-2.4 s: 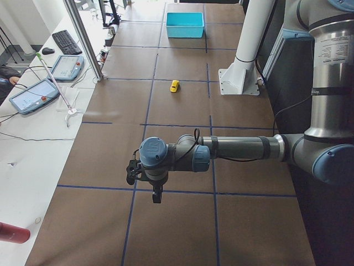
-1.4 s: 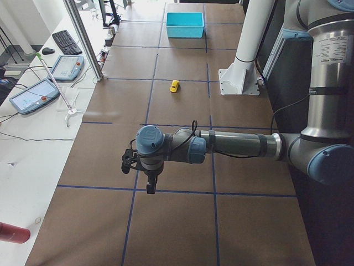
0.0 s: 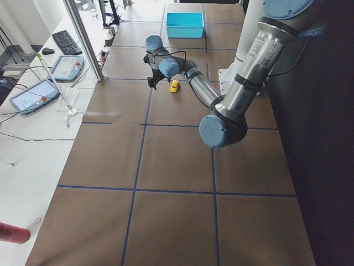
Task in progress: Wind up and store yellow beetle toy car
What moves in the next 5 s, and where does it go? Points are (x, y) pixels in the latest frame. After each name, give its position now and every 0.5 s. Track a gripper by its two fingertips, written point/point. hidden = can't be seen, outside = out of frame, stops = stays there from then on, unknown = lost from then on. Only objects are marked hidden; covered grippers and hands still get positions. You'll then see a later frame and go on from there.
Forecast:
robot's left gripper: (156, 89)/(168, 83) (172, 72)/(184, 67) (175, 66)/(188, 63) (174, 67)/(186, 68) (171, 72)/(183, 74) (169, 76)/(181, 79) (171, 79)/(183, 81) (171, 80)/(182, 83) (170, 81)/(181, 84) (172, 83)/(179, 85) (173, 82)/(179, 83)

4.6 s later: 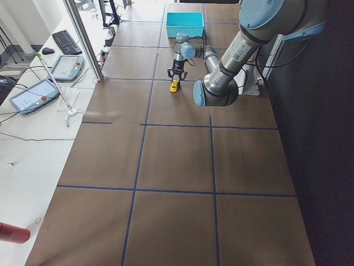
yellow beetle toy car: (175, 86) (175, 83) (175, 81) (175, 79) (174, 78) (174, 78) (174, 78) (174, 79) (174, 80) stops
robot's left gripper: (172, 83)/(179, 85) (173, 80)/(179, 82) (172, 75)/(178, 76) (171, 73)/(178, 74) (172, 74)/(178, 74) (172, 74)/(178, 75) (172, 75)/(178, 75) (172, 76)/(178, 77) (171, 77)/(178, 78) stops

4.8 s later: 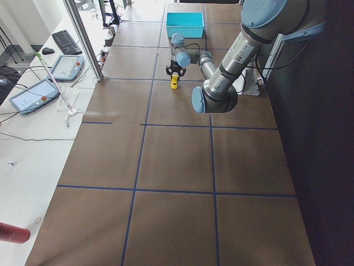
yellow beetle toy car: (175, 82) (175, 83) (175, 85) (174, 86) (174, 87) (174, 89) (174, 92) (174, 93) (173, 95) (173, 95) (176, 80)
robot's left gripper: (172, 79)/(178, 79) (172, 80)/(179, 81) (172, 81)/(178, 82) (172, 83)/(178, 84) (171, 84)/(177, 85) (171, 85)/(177, 86) (171, 88)/(178, 89) (170, 90)/(177, 91) (170, 92)/(177, 93) (171, 93)/(177, 94) (170, 91)/(181, 93)

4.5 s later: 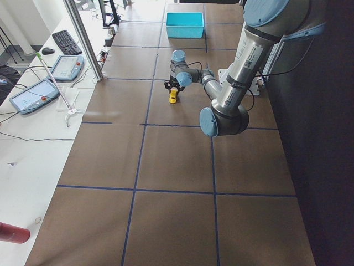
yellow beetle toy car: (173, 96) (175, 81) (178, 67) (180, 53) (181, 49) (181, 47) stops
robot's left gripper: (170, 93)/(177, 94) (170, 92)/(181, 93) (169, 91)/(181, 92) (168, 90)/(180, 92) (160, 91)/(174, 92) (153, 104)/(168, 103) (147, 130)/(162, 124) (146, 160)/(160, 149) (156, 180)/(168, 166) (162, 200)/(170, 182) (167, 214)/(170, 192)
robot's right gripper: outside outside outside outside outside outside outside (183, 1)/outside (178, 14)/(173, 9) (183, 29)/(175, 25) (188, 38)/(178, 36)

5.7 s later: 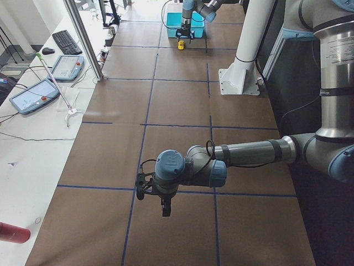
yellow beetle toy car: (181, 45) (181, 45) (181, 45) (181, 45) (181, 45) (182, 36) (184, 27) (185, 19) (186, 21) (186, 23) (186, 24)
robot's right gripper: (189, 44)/(179, 42) (188, 43)/(178, 41) (187, 43)/(177, 42) (186, 45)/(176, 43) (185, 46)/(177, 45) (182, 43)/(177, 42) (183, 27)/(178, 26) (188, 20)/(183, 20) (189, 21)/(184, 21) (188, 25)/(183, 24) (188, 25)/(182, 25)

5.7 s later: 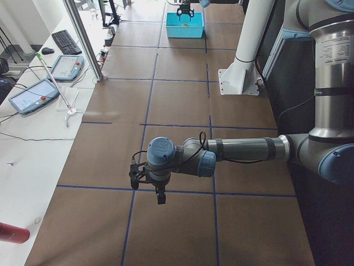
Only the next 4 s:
robot's left gripper: (161, 199)/(159, 179) (160, 194)/(160, 174) (159, 192)/(161, 173) (160, 192)/(162, 172) (160, 191)/(163, 172) (161, 191)/(163, 172) (163, 192)/(164, 173) stops
robot's right gripper: (189, 21)/(180, 20) (187, 8)/(179, 6) outside outside outside outside stops

